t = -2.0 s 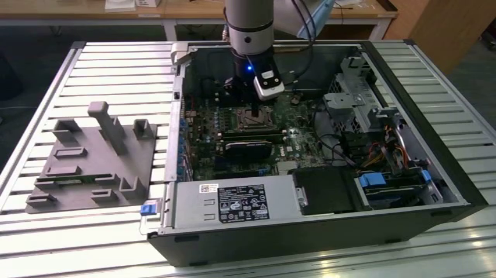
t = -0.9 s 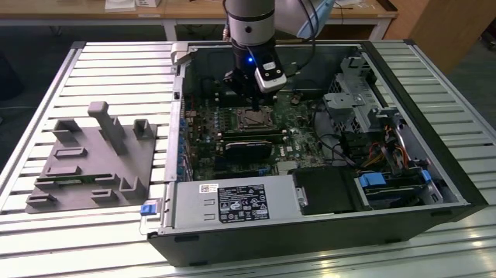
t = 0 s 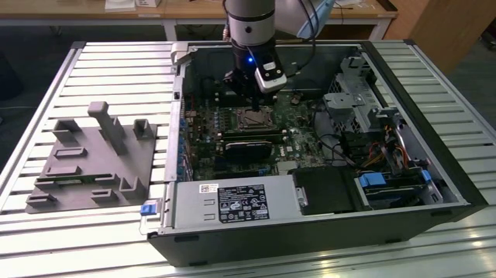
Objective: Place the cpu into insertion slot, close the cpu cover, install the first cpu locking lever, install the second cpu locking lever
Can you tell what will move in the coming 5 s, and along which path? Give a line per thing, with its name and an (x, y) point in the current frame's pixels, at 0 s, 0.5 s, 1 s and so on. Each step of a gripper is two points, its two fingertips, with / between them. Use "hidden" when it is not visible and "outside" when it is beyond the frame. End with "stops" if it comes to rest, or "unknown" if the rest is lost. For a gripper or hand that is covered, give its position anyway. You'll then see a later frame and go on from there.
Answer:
gripper: (257, 114)/(257, 114) (257, 116)/(257, 116) (258, 118)/(257, 118) (258, 121)/(258, 121) (259, 124)/(258, 124) (259, 125)/(258, 125) (257, 126)/(257, 126) (254, 128)/(253, 128) (252, 130)/(251, 130) (251, 132)/(251, 132) (249, 133)/(249, 133)

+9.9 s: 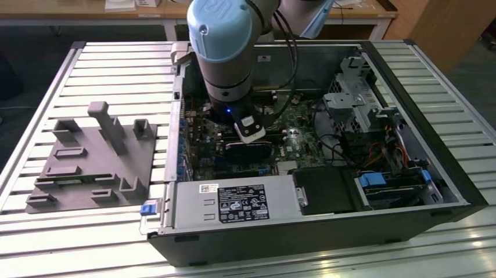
gripper: (237, 133)/(237, 133) (237, 133)/(237, 133) (237, 131)/(237, 131) (237, 127)/(237, 127) (237, 124)/(237, 124) (238, 126)/(238, 126) (243, 128)/(242, 128) (249, 128)/(248, 128) (253, 126)/(253, 126) (256, 123)/(255, 123) (258, 121)/(258, 121)

